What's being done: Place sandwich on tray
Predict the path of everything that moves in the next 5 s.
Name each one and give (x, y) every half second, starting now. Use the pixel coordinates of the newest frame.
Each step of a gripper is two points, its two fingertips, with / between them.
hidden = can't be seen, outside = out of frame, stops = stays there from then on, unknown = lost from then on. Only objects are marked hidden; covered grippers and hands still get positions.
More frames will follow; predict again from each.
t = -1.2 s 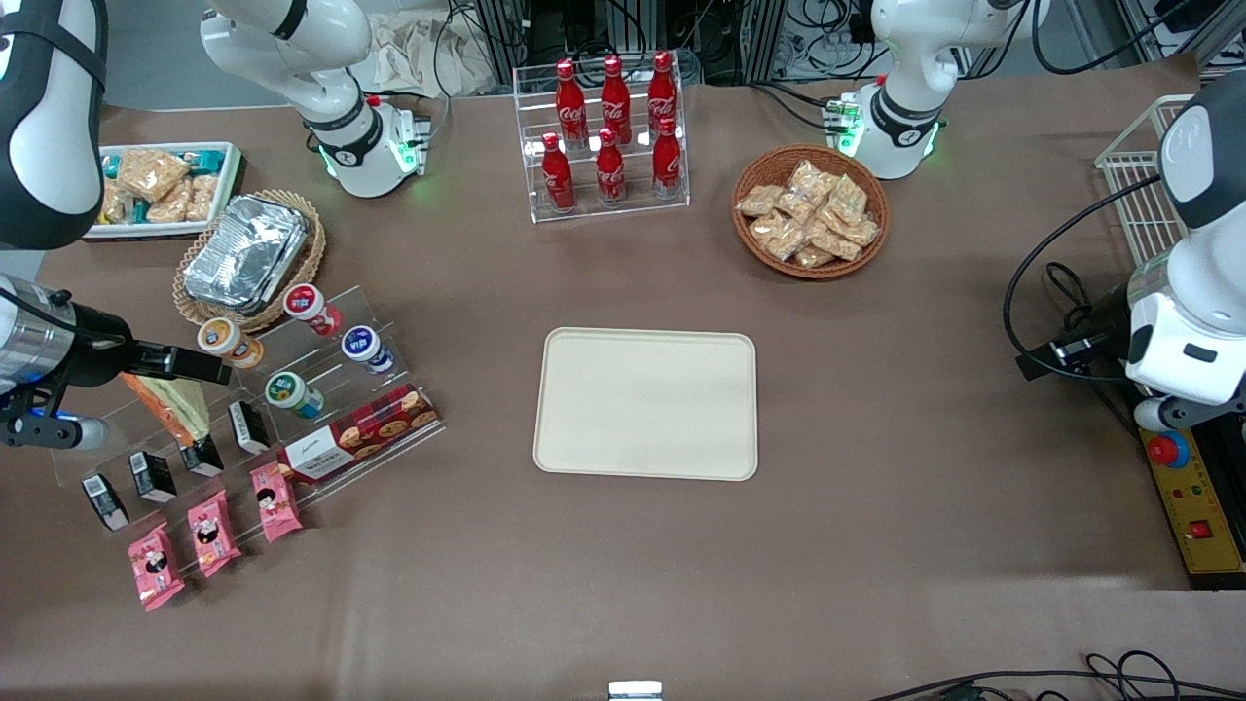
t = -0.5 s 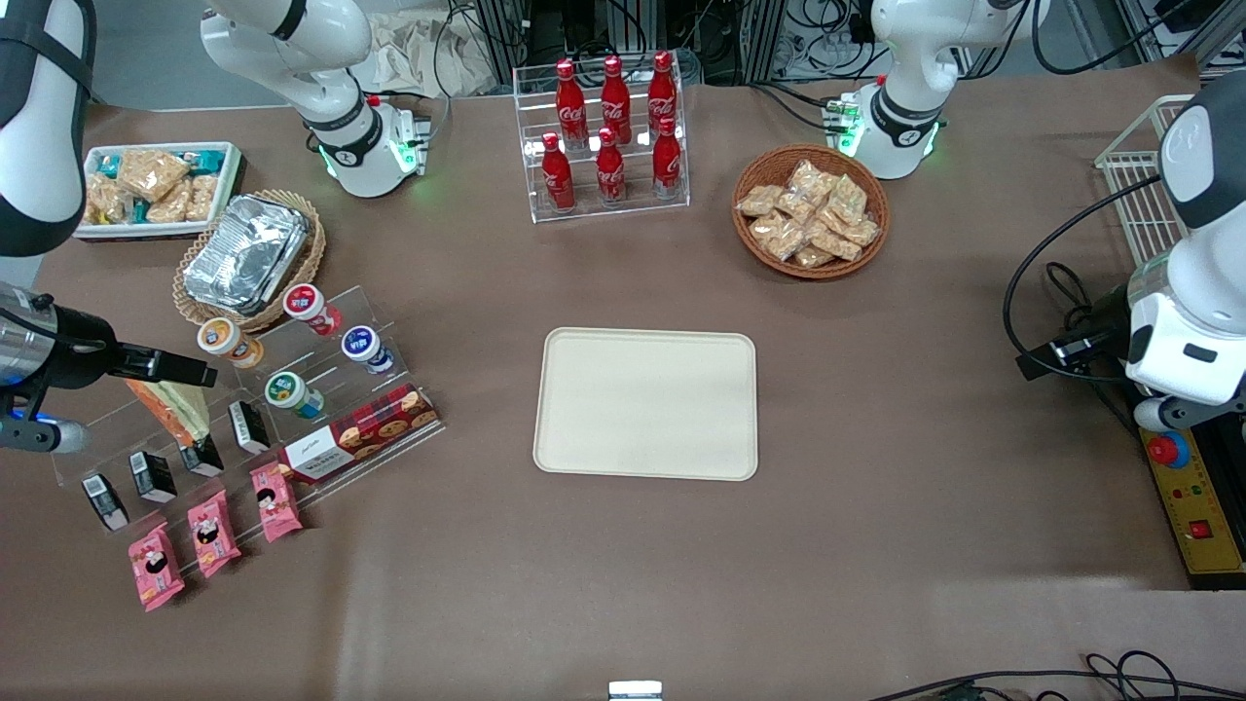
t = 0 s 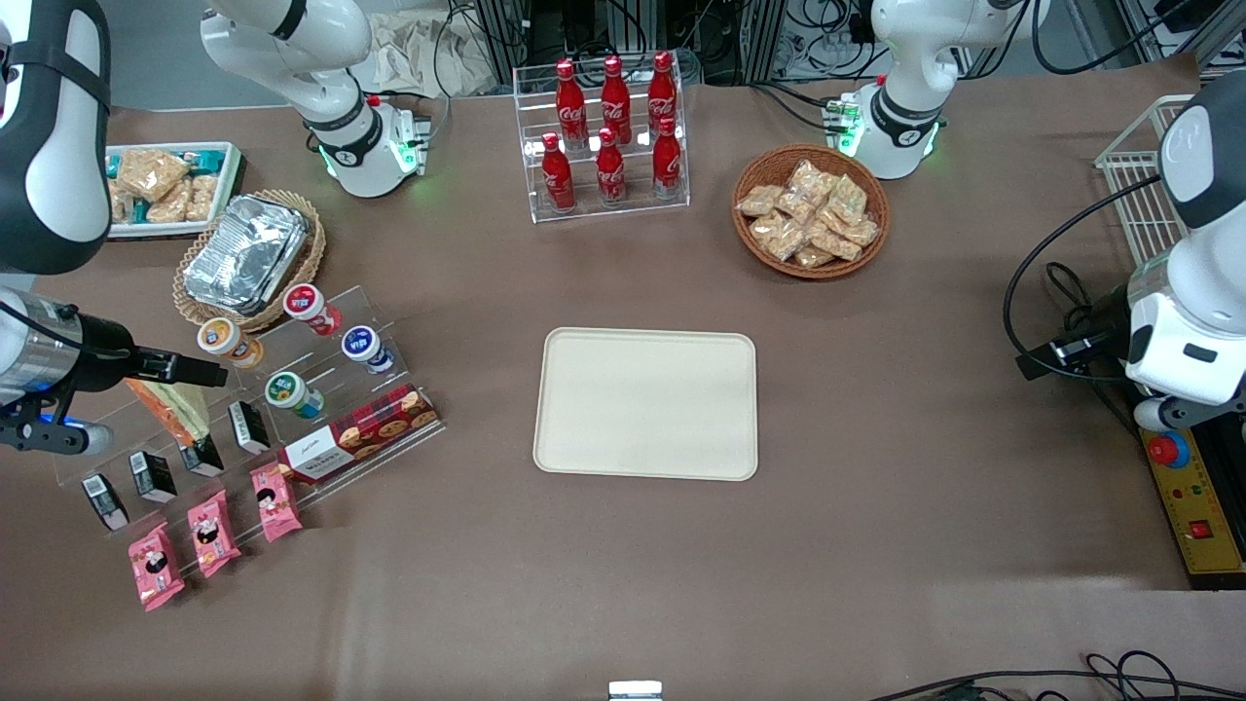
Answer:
wrapped sandwich: (171, 397) (171, 397) (171, 397) (171, 397) (171, 397) (171, 397) (171, 397) (168, 397) (166, 405) (260, 415) (392, 417)
gripper: (160, 368)/(223, 378) (143, 373)/(207, 375) (94, 386)/(157, 372) (92, 393)/(150, 368) (111, 397)/(169, 370) (114, 408)/(171, 379) (134, 403)/(183, 377) (150, 394)/(173, 382) (118, 396)/(142, 381) (224, 413)/(245, 393) (369, 410)/(385, 387)

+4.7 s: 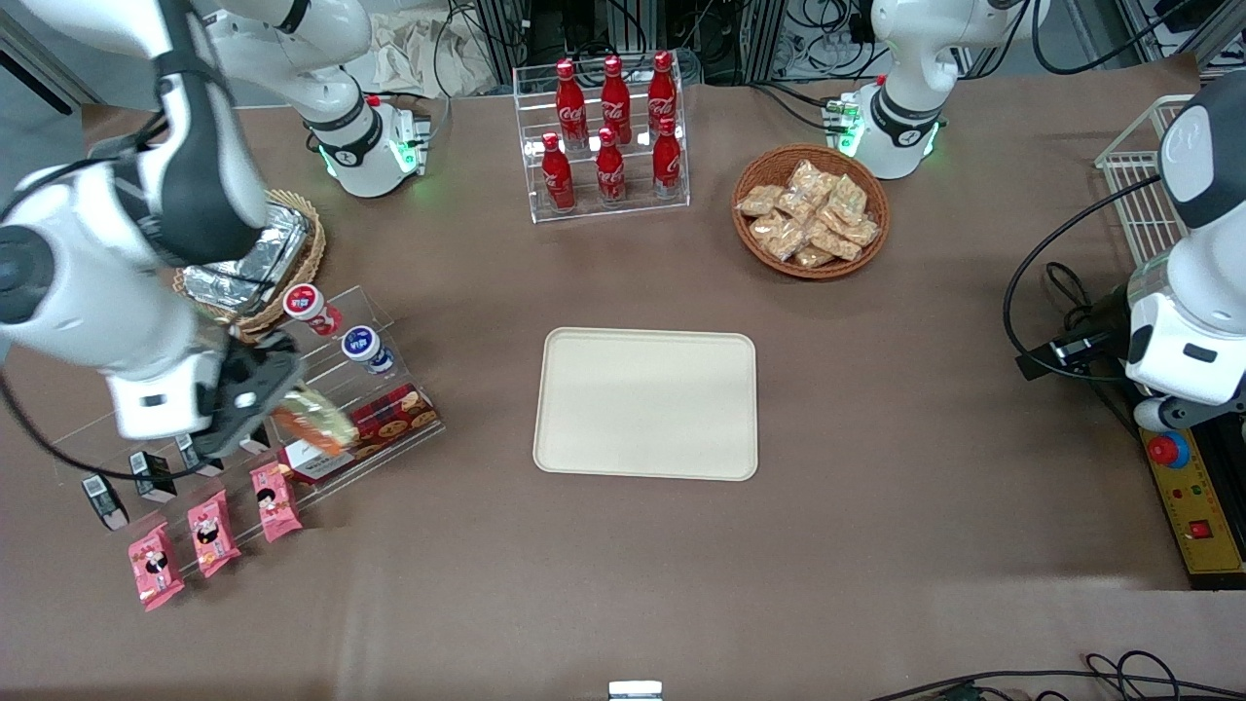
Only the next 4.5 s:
wrapped sandwich: (310, 419) (437, 416) (538, 420) (569, 429) (586, 445) (591, 449) stops
gripper: (279, 411)/(298, 390) (404, 413)/(418, 390) (508, 420)/(517, 398) (562, 421)/(567, 401) (568, 449)/(572, 429) (574, 456)/(579, 436) (580, 466)/(591, 421) (527, 491)/(551, 440) (371, 484)/(415, 432) (231, 437)/(296, 401)

